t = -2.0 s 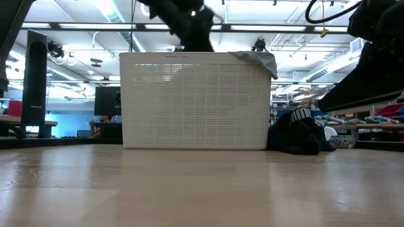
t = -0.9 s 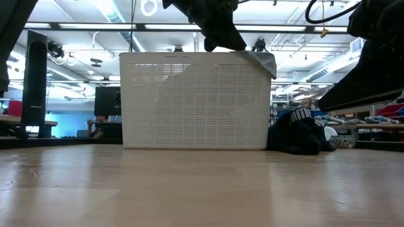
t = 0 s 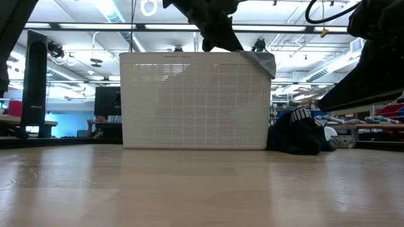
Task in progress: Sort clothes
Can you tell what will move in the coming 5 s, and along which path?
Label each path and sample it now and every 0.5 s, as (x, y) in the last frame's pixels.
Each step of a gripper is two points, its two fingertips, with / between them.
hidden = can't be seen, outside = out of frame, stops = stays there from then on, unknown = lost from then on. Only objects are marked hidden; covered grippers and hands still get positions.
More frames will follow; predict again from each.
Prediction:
gray cloth: (259, 63) (262, 61) (262, 61) (263, 61) (263, 61) (263, 61) (263, 61) (263, 60) (264, 55) (266, 58) (266, 58)
robot's left gripper: (243, 52)/(243, 52) (242, 73)/(242, 73) (249, 58)/(249, 58) (257, 47)/(257, 47) (250, 18)/(250, 18) (189, 1)/(189, 1) (143, 41)/(143, 41) (140, 51)/(140, 51) stops
robot's right gripper: (321, 106)/(321, 109) (321, 106)/(321, 110) (321, 106)/(321, 110) (321, 107)/(321, 110) (321, 108)/(321, 111) (314, 105)/(315, 108) (285, 67)/(288, 69) (274, 75)/(275, 75) (258, 35)/(258, 35) (269, 27)/(269, 27) (268, 49)/(270, 48)

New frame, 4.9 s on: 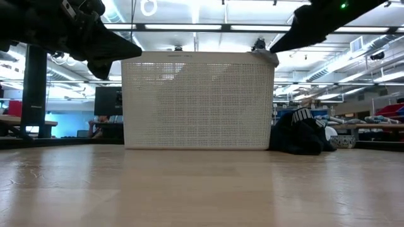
white perforated basket: (198, 101) (198, 101) (198, 101) (198, 101) (192, 100) (186, 100) (183, 100) stops
gray cloth: (266, 58) (266, 58) (266, 58) (266, 58) (258, 55) (250, 52) hidden hidden hidden hidden hidden
dark garment with striped band: (297, 134) (297, 134) (297, 134) (297, 134) (297, 134) (297, 134) (297, 134) (297, 134) (297, 134) (297, 134) (287, 106)
robot's right gripper: (271, 50)/(272, 50) (266, 54)/(269, 51) (266, 51)/(266, 51) (279, 44)/(279, 44) (281, 80)/(281, 80) (262, 59)/(262, 59) (254, 43)/(254, 43) (273, 44)/(273, 44) (313, 84)/(314, 84) (313, 94)/(318, 94) (300, 127)/(302, 125)

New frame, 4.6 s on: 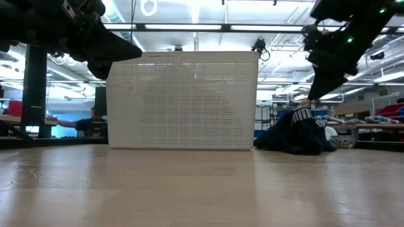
dark garment with striped band: (297, 134) (284, 100) (271, 66) (259, 32) (224, 45) (189, 58) hidden hidden hidden hidden hidden
robot's right gripper: (309, 98)/(314, 97) (303, 131)/(303, 130) (304, 55)/(304, 55) outside outside (196, 37)/(197, 38) (225, 24)/(229, 31) (283, 21)/(287, 25) (306, 84)/(313, 86) (279, 124)/(285, 125) (283, 152)/(284, 152)

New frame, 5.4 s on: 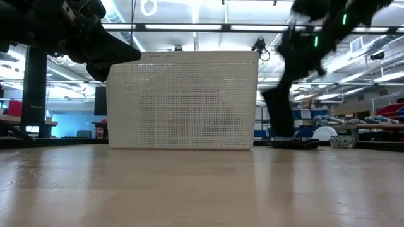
black sock: (280, 113) (245, 42) (226, 48) hidden hidden hidden hidden hidden hidden hidden hidden
black sock: (295, 144) (295, 144) (295, 144) (295, 144) (295, 144) (295, 144) (283, 120) (258, 79) (224, 44) hidden hidden
robot's right gripper: (277, 90)/(277, 90) (252, 4)/(252, 4) (223, 31)/(224, 31) (249, 29)/(253, 30) (285, 69)/(290, 70) (291, 133)/(297, 133) (296, 147)/(296, 148) (266, 46)/(266, 46) (218, 25)/(218, 25) (209, 27)/(214, 29) (270, 23)/(273, 26)

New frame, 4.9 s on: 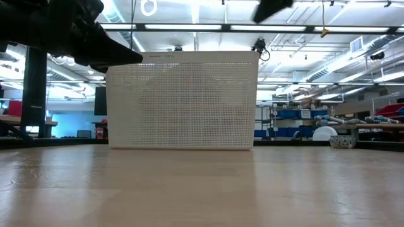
white perforated basket: (182, 101) (182, 101) (182, 101) (174, 99) (167, 97) (164, 95) (163, 95) (165, 94) stops
robot's left gripper: (141, 59)/(141, 59) (143, 46)/(143, 46) (133, 62)/(133, 62) (124, 61)/(124, 61) (113, 64)/(113, 63) (104, 64)/(104, 64) (104, 61)/(104, 60) (103, 69)/(102, 69) (103, 61)/(103, 61) (99, 48)/(99, 48) (96, 50)/(96, 49)
robot's right gripper: (252, 21)/(255, 23) (288, 51)/(288, 55) (285, 84)/(284, 89) (286, 88)/(285, 92) (285, 89)/(285, 93) (284, 88)/(284, 93) (285, 88)/(285, 93) (284, 87)/(284, 92) (286, 87)/(285, 92) (287, 89)/(287, 94) (263, 65)/(263, 70)

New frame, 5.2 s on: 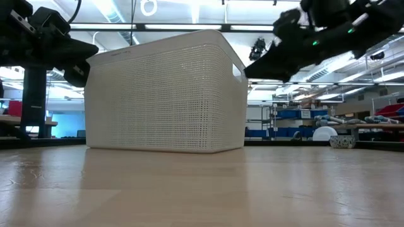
robot's right gripper: (245, 71)/(247, 75) (237, 91)/(240, 92) (238, 87)/(240, 92) (237, 83)/(238, 88) (244, 69)/(243, 76) (256, 25)/(254, 30) (236, 32)/(234, 36) (239, 53)/(234, 55) (236, 57)/(235, 58) (237, 55)/(236, 55) (235, 68)/(235, 68)

